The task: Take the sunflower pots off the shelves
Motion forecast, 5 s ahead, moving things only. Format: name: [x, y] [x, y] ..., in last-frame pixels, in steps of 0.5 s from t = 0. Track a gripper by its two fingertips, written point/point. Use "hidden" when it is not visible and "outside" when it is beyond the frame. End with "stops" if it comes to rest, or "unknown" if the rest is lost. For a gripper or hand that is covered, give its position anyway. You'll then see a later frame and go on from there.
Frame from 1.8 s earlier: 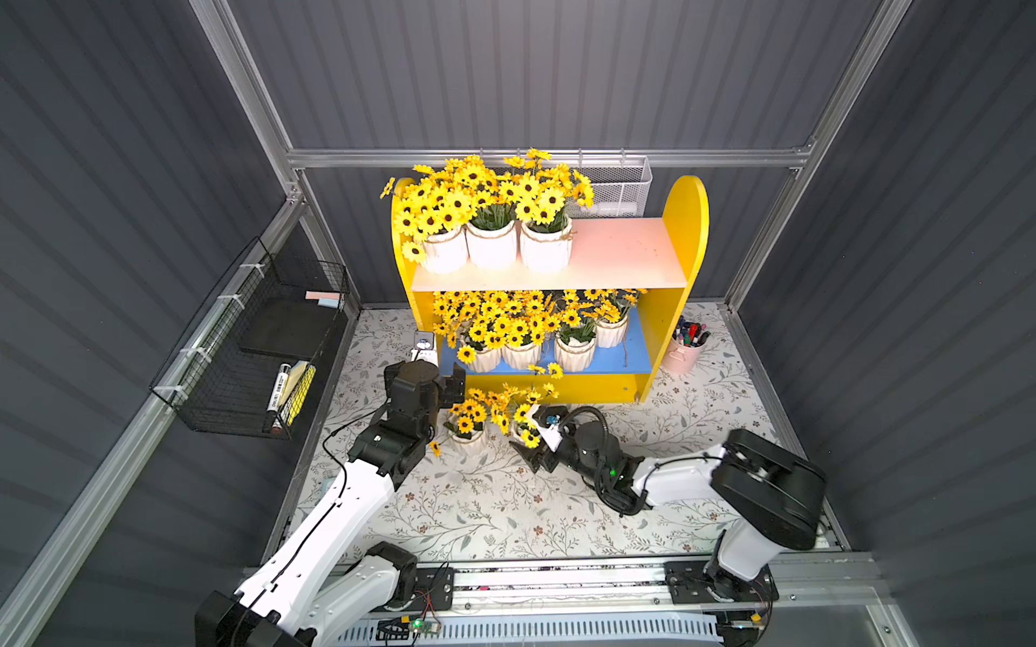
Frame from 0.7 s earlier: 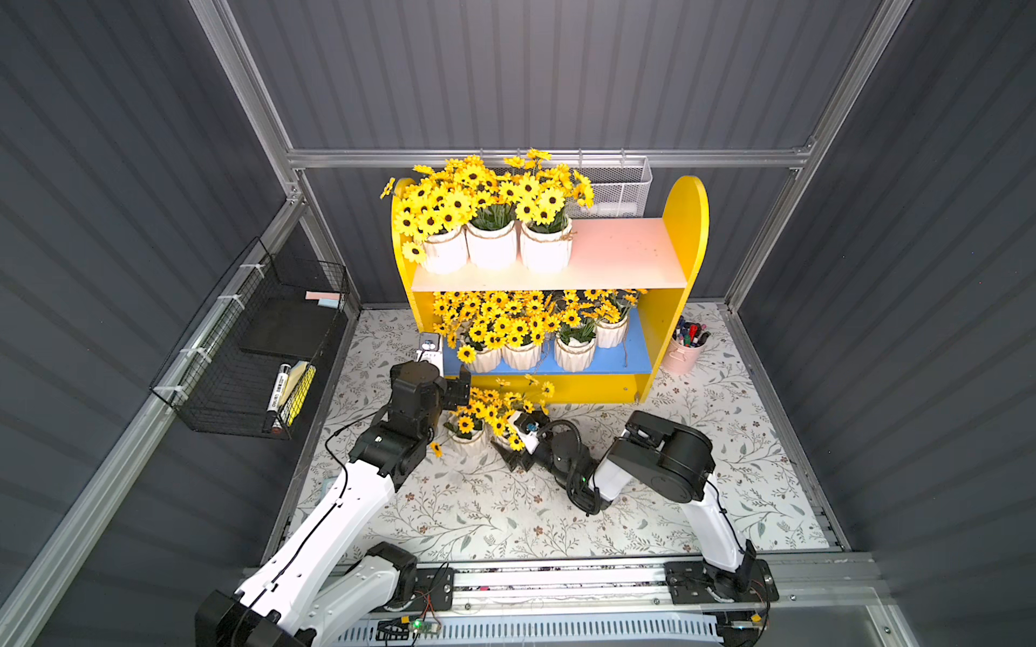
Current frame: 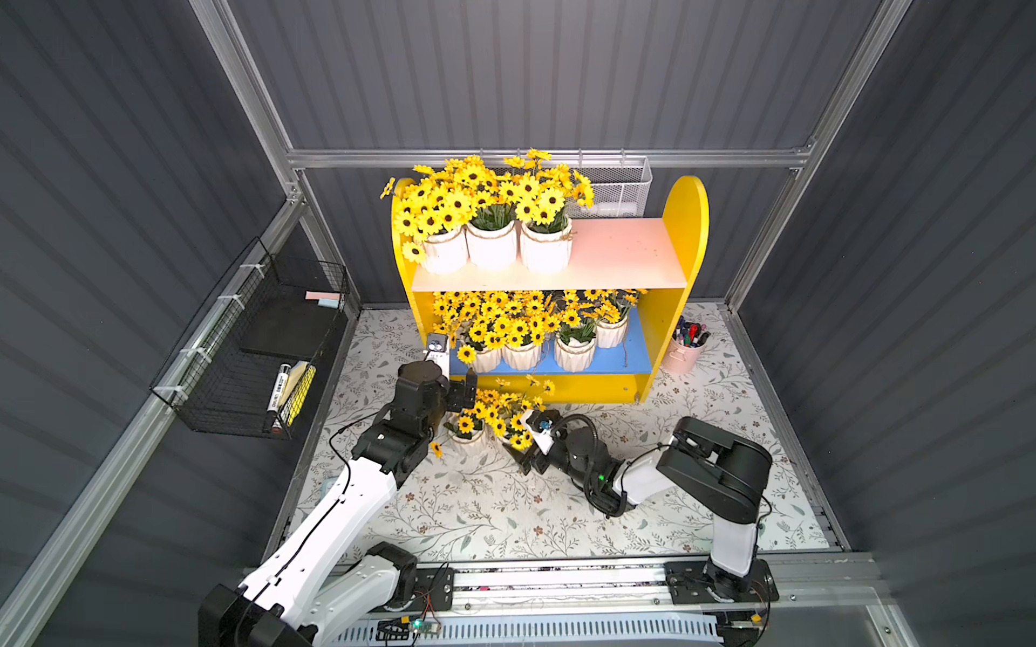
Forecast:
white sunflower pot: [547, 214] [547, 214] [547, 214] [547, 214] [547, 214] [549, 212] [554, 209] [562, 205] [563, 204] [569, 199] [571, 196]
robot's left gripper: [426, 360]/[471, 367] [432, 361]/[476, 369] [432, 361]/[476, 369] [451, 344]/[495, 357] [532, 274]/[575, 300] [533, 259]/[577, 280] [535, 253]/[579, 274] [554, 254]/[595, 280] [540, 245]/[584, 268] [547, 231]/[592, 251] [547, 218]/[593, 236]
robot's right gripper: [504, 445]/[528, 413] [522, 465]/[544, 432] [523, 442]/[542, 418] [547, 436]/[572, 412] [582, 430]/[614, 410] [589, 426]/[624, 407] stops

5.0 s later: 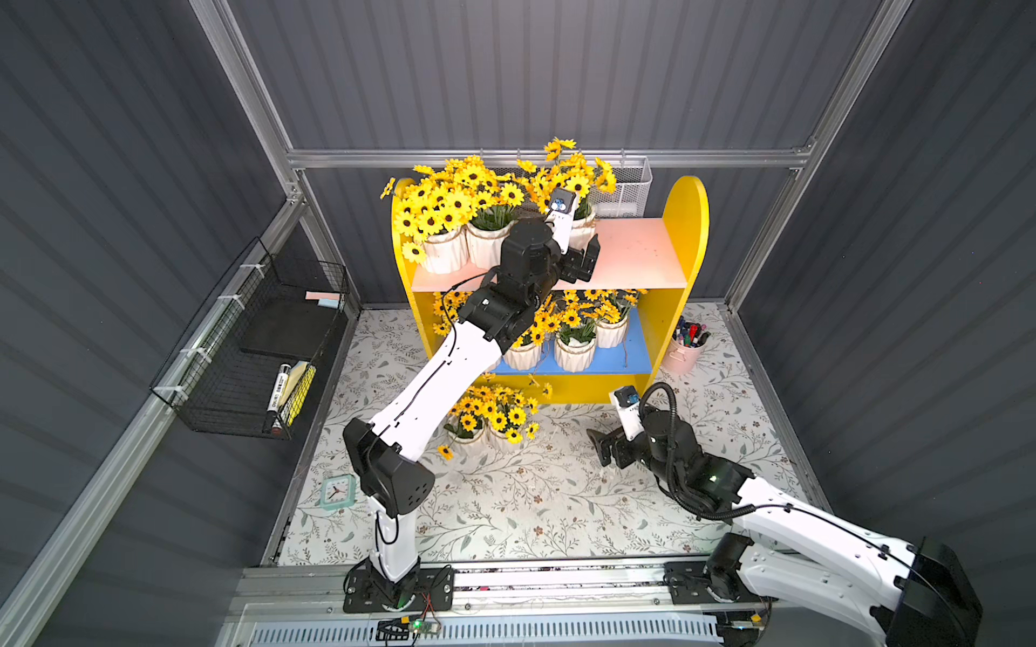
white sunflower pot: [571, 196] [574, 194] [583, 192] [584, 191] [587, 190] [591, 188] [592, 188] [597, 192] [604, 200] stops
robot's left gripper: [547, 217]/[593, 235] [548, 213]/[595, 229] [553, 213]/[599, 228] [552, 210]/[597, 225] [555, 206]/[599, 223] [559, 202]/[603, 220] [561, 201]/[602, 219] [564, 202]/[605, 222] [576, 212]/[613, 237] [575, 220]/[613, 245] [579, 216]/[618, 236]

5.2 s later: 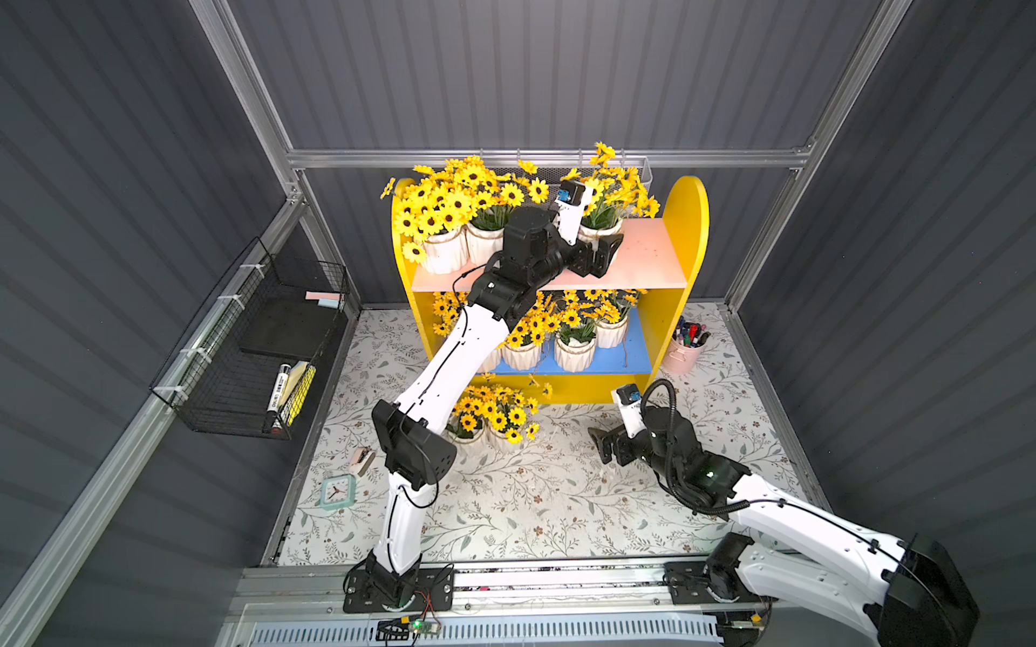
white sunflower pot: [607, 202] [609, 202] [614, 205] [618, 212] [604, 222] [577, 323] [587, 391] [613, 420] [627, 424] [641, 427] [640, 421]
robot's left gripper: [580, 217]/[618, 237] [583, 218]/[620, 238] [587, 218]/[622, 240] [590, 222]/[625, 246] [580, 231]/[616, 262] [553, 315]/[585, 352] [554, 397]/[578, 431] [600, 412]/[620, 449] [612, 426]/[630, 459] [619, 415]/[639, 446] [625, 400]/[646, 429]
robot's right gripper: [590, 428]/[624, 410] [591, 428]/[625, 409] [592, 427]/[627, 409] [594, 423]/[629, 406] [595, 418]/[632, 401] [623, 400]/[661, 394] [655, 384]/[694, 390] [669, 367]/[707, 375] [670, 357]/[706, 364] [665, 356]/[700, 362] [663, 354]/[699, 359]

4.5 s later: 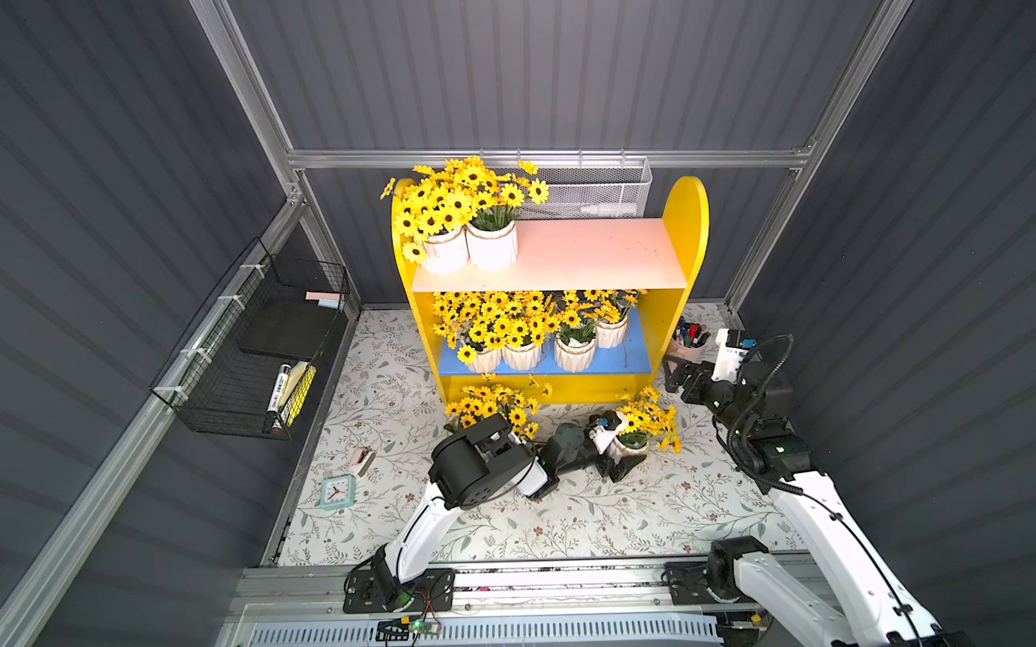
white sunflower pot: [641, 427] [640, 421] [640, 415] [632, 405] [631, 403] [630, 403] [630, 409] [630, 423] stops
robot's left gripper: [619, 415]/[639, 446] [625, 400]/[646, 429] [618, 406]/[639, 435] [605, 393]/[627, 417] [613, 402]/[633, 427] [610, 396]/[631, 420] [606, 402]/[627, 425] [617, 424]/[635, 453] stops
robot's right gripper: [665, 356]/[700, 362] [663, 354]/[699, 359] [673, 364]/[710, 372] [661, 429]/[688, 444] [639, 443]/[663, 462] [628, 437]/[657, 454] [633, 430]/[665, 447] [646, 428]/[679, 447] [652, 443]/[677, 457] [640, 448]/[664, 461] [636, 440]/[645, 444]

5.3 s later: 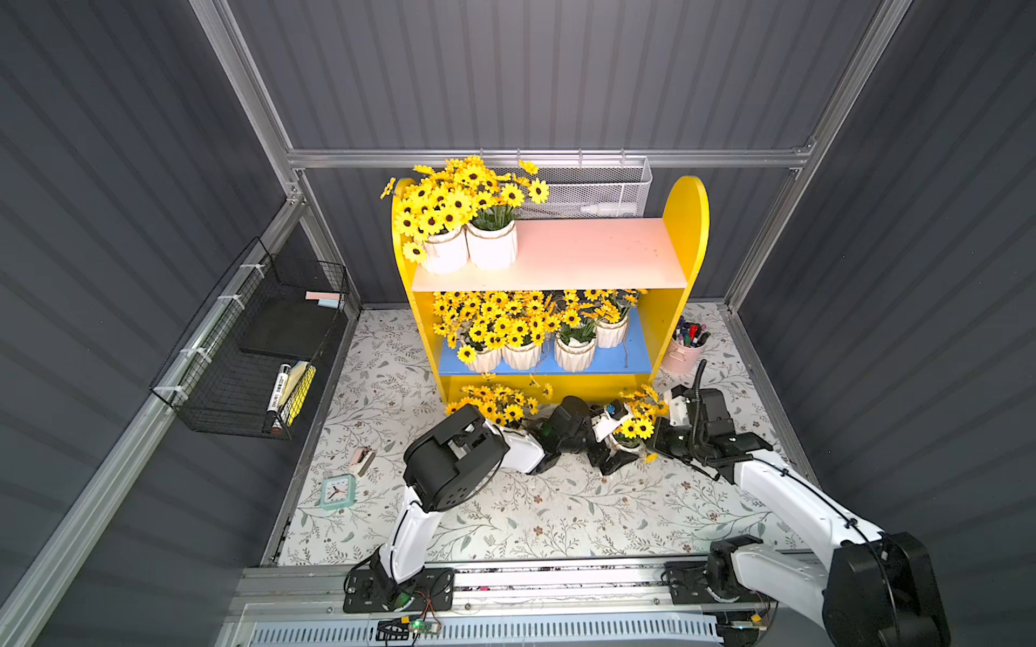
robot's left gripper: [616, 416]/[632, 448] [603, 419]/[622, 452] [584, 432]/[605, 463] [594, 402]/[616, 439] [502, 336]/[540, 363] [425, 347]/[466, 352] stops
robot's right gripper: [642, 435]/[643, 435] [642, 436]/[644, 437] [652, 425]/[653, 426] [640, 406]/[675, 417] [648, 390]/[684, 390] [545, 293]/[577, 272] [495, 258]/[524, 232] [482, 250]/[508, 222] [476, 243]/[501, 216] [478, 243]/[500, 218] [486, 245]/[509, 220]

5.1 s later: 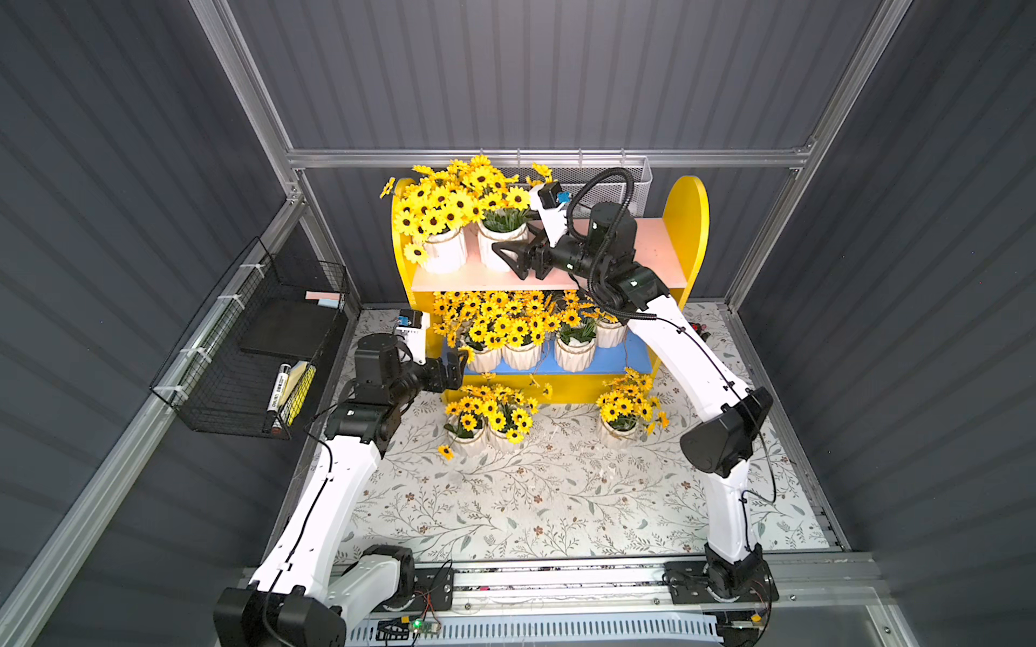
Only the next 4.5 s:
white sunflower pot: [505, 217] [571, 218] [573, 222] [568, 216] [562, 211] [562, 209] [565, 212] [576, 212] [591, 221] [584, 264]
robot's right gripper: [494, 245]/[517, 221] [556, 249]/[582, 227] [554, 251]/[583, 227] [547, 244]/[575, 221] [542, 241]/[572, 217] [540, 236]/[568, 216] [548, 243]/[575, 221] [554, 237]/[584, 215] [569, 250]/[599, 225] [565, 307]/[593, 275]

